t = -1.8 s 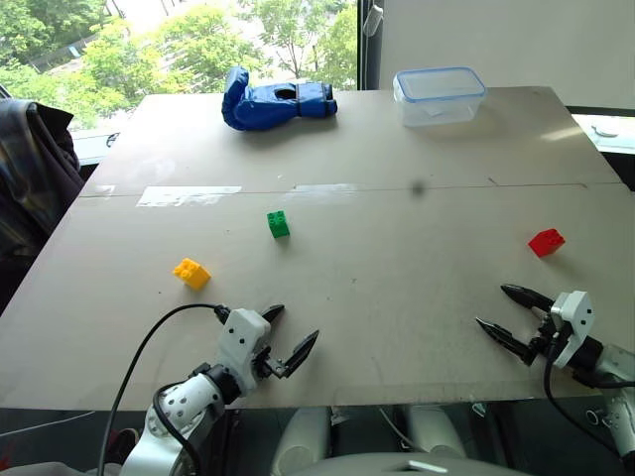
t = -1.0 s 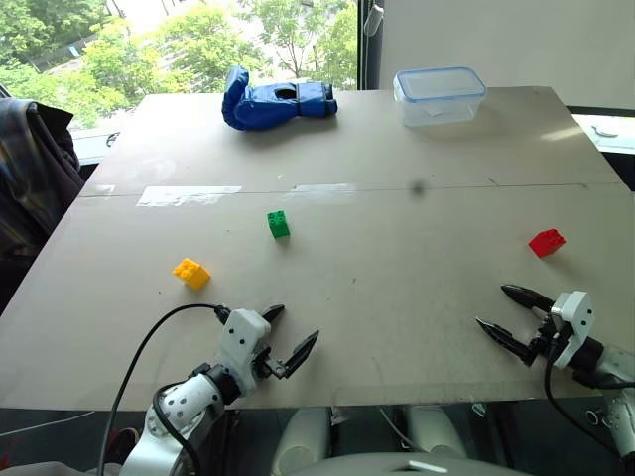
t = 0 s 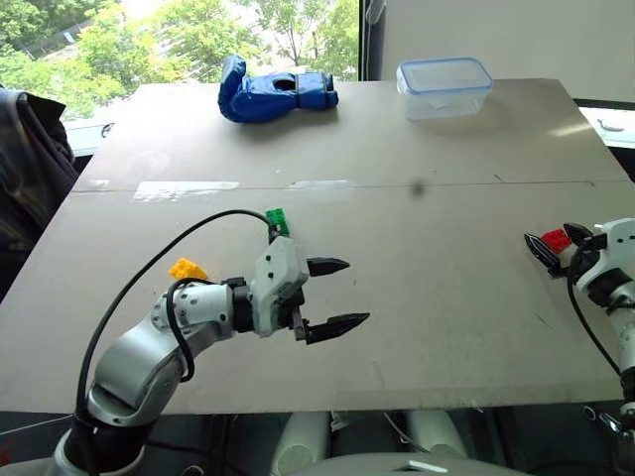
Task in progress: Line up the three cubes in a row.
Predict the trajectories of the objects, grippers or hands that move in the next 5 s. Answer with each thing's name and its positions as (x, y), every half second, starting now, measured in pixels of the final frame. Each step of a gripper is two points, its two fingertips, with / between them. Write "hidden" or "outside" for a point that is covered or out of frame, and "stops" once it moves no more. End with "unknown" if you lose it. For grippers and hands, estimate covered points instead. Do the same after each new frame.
red cube: (555, 242) (521, 247) (486, 254) (464, 256) (458, 258) (457, 260) stops
green cube: (277, 223) (274, 222) (273, 222) (273, 222) (273, 222) (273, 222) (275, 222) (276, 221) hidden hidden (370, 249)
left gripper: (350, 265)/(370, 314) (349, 268)/(368, 319) (349, 262)/(368, 314) (347, 260)/(366, 311) (343, 264)/(362, 314) (339, 269)/(358, 318) (303, 249)/(335, 279) (265, 230)/(306, 237) (262, 224)/(295, 224) (298, 225)/(321, 229) (370, 240)/(388, 255)
right gripper: (524, 234)/(564, 224) (498, 240)/(530, 233) (469, 246)/(496, 243) (448, 248)/(485, 244) (440, 250)/(482, 245) (434, 254)/(476, 248) (424, 241)/(463, 224) (402, 251)/(435, 219) (389, 264)/(419, 227) (400, 269)/(429, 231) (441, 283)/(466, 244)

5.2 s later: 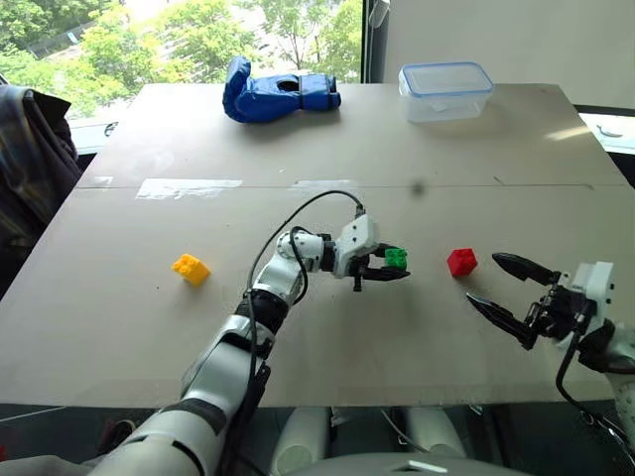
green cube: (396, 260) (409, 263) (409, 262) (407, 263) (407, 265) (409, 266) (415, 267) stops
left gripper: (406, 251)/(411, 274) (418, 255)/(422, 278) (418, 253)/(423, 275) (416, 249)/(421, 282) (390, 246)/(396, 285) (305, 254)/(325, 281) (183, 273)/(237, 268) (182, 268)/(226, 262) (187, 262)/(220, 252) (175, 272)/(199, 261) (169, 277)/(190, 267)
right gripper: (465, 293)/(491, 255) (481, 315)/(510, 277) (481, 310)/(511, 272) (478, 310)/(507, 271) (475, 310)/(503, 270) (459, 305)/(482, 261) (422, 291)/(433, 240) (405, 296)/(415, 241) (402, 289)/(414, 235) stops

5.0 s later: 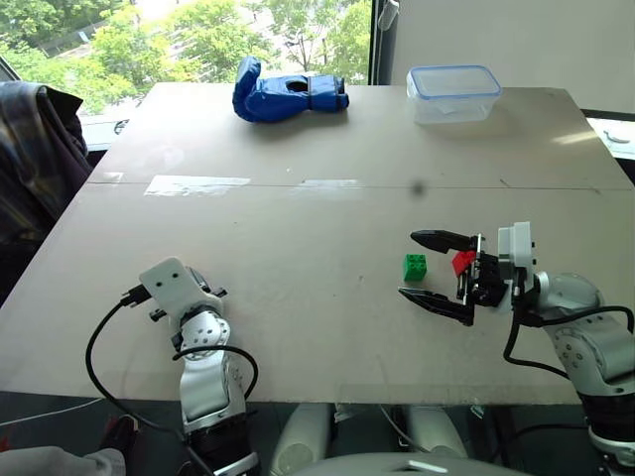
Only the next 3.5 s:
yellow cube: hidden (301, 229) (357, 264) stops
left gripper: (169, 277)/(190, 267) (295, 226)/(314, 237) (357, 257)/(362, 278) (358, 257)/(363, 278) (358, 256)/(363, 277) (358, 245)/(363, 284) (356, 242)/(362, 281) (345, 252)/(349, 293)
right gripper: (398, 290)/(410, 235) (428, 285)/(440, 236) (443, 301)/(459, 255) stops

